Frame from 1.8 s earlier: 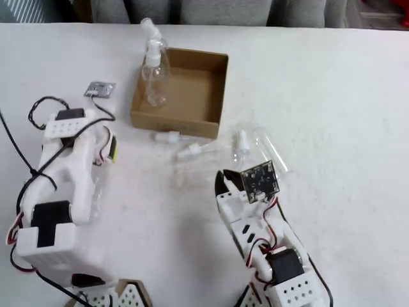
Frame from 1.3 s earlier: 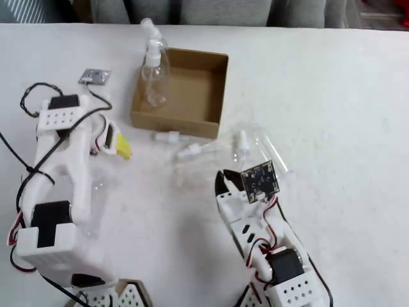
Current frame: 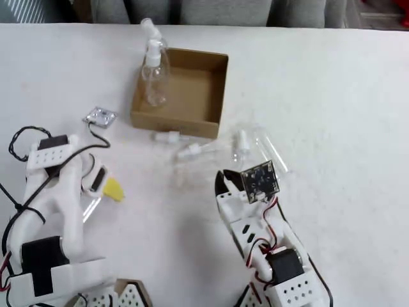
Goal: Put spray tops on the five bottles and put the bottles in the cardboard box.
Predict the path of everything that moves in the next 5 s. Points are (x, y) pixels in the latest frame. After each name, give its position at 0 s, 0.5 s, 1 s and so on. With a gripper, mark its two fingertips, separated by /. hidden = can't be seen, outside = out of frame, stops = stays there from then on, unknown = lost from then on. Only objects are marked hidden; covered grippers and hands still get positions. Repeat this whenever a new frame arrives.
clear plastic bottle: (81, 210) (69, 207) (58, 204) (55, 204) (52, 205) (52, 208) (62, 214) (90, 200) (104, 180) (101, 168) (91, 136)
left gripper: (80, 185)/(121, 200) (70, 191)/(111, 194) (61, 197)/(100, 188) (57, 197)/(98, 193) (55, 196)/(99, 200) (54, 195)/(100, 204) (60, 197)/(96, 201) (82, 184)/(109, 181) (91, 164)/(120, 158) (87, 151)/(118, 145) (72, 110)/(104, 105)

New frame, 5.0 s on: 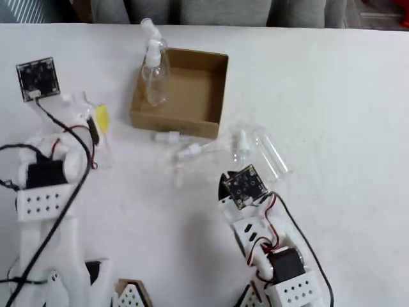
clear plastic bottle: (91, 136) (76, 135) (67, 136) stops
clear plastic bottle: (206, 173) (206, 173) (206, 173) (206, 173) (206, 173) (206, 173) (206, 173) (207, 173) (213, 174) (222, 178) (225, 181)
left gripper: (72, 110)/(104, 105) (53, 120)/(78, 106) (44, 126)/(62, 108) (46, 128)/(63, 110) stops
right gripper: (223, 173)/(228, 171) (211, 172)/(215, 169) (195, 160)/(200, 157) (185, 149)/(191, 145) (190, 160)/(195, 151) (196, 164)/(197, 147) (195, 161)/(195, 142) (197, 165)/(195, 146) (197, 164)/(195, 145) (197, 159)/(194, 145) (194, 155)/(193, 146)

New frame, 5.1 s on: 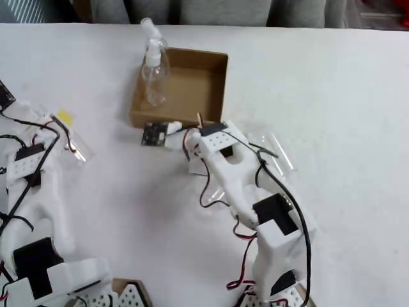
clear plastic bottle: (67, 137) (83, 113) (131, 117) (177, 148) (184, 162) stops
white spray top: hidden hidden (272, 86) (248, 85) (216, 60) (200, 79) (193, 100) (187, 119) (182, 137) (171, 134) (185, 137)
left gripper: (47, 128)/(64, 110) (58, 98)/(86, 84) (113, 101)/(150, 97) (172, 129)/(207, 141) (180, 140)/(211, 158) (180, 141)/(210, 160) stops
right gripper: (194, 154)/(193, 146) (240, 135)/(248, 132) (258, 102)/(277, 101) (230, 83)/(259, 75) (195, 54)/(229, 52) (180, 74)/(212, 73) (175, 97)/(203, 92) (171, 118)/(195, 108) (166, 139)/(188, 124) (170, 139)/(185, 125) (192, 120)/(196, 116)

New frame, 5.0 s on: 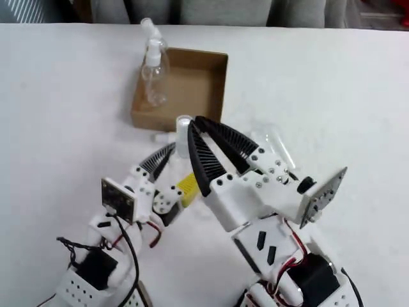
clear plastic bottle: (185, 163) (187, 164) (146, 122) (137, 75) (143, 76) (149, 79) (146, 84) (146, 87) (146, 90) (146, 93) (145, 96)
white spray top: (185, 137) (188, 137) (131, 102) (124, 45) (134, 49) (139, 54) (136, 58) (137, 61) (138, 65) (139, 68) (138, 72)
left gripper: (177, 142)/(208, 160) (178, 143)/(211, 159) (122, 109)/(169, 108) (117, 55)/(160, 55) (128, 57)/(162, 57) (133, 60)/(165, 60) (131, 65)/(161, 65) (133, 68)/(161, 68) (134, 72)/(162, 72) (134, 75)/(162, 76) (134, 79)/(162, 80)
right gripper: (192, 120)/(196, 116) (211, 155)/(217, 152) (245, 152)/(250, 152) (246, 149)/(251, 149) (246, 149)/(251, 149) (246, 149)/(251, 149) (247, 149)/(251, 149) stops

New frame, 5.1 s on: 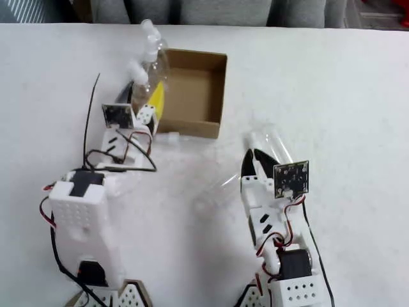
left gripper: (134, 80)/(162, 81) (134, 81)/(162, 81) (130, 85)/(164, 87) (129, 87)/(176, 93) (123, 91)/(173, 96) (114, 111)/(168, 116) (137, 128)/(174, 135) (165, 147)/(177, 152) (144, 162)/(154, 165) (123, 176)/(131, 177) (115, 181)/(121, 181)
right gripper: (249, 148)/(254, 149) (249, 148)/(254, 149) (249, 148)/(254, 149) (249, 148)/(254, 149) (249, 148)/(254, 149) (249, 148)/(254, 149) (310, 164)/(314, 166) (354, 180)/(358, 183) (324, 170)/(328, 172) (293, 161)/(298, 162) (260, 152)/(266, 152)

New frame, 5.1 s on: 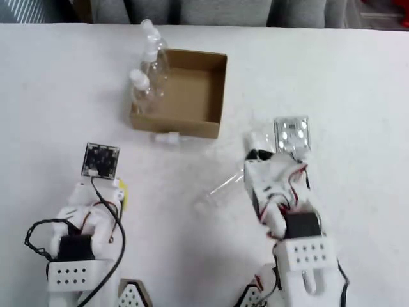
clear plastic bottle: (226, 181) (226, 181) (226, 181) (225, 183) (223, 191) (220, 212) (226, 205) stops
right gripper: (253, 150)/(259, 150) (241, 169)/(249, 169) (236, 175)/(247, 176) (235, 178)/(248, 181) (226, 186)/(240, 187) (217, 202)/(229, 195) (222, 198)/(234, 192) (225, 200)/(239, 195) (230, 197)/(244, 194) (228, 195)/(242, 192) (226, 193)/(240, 191)

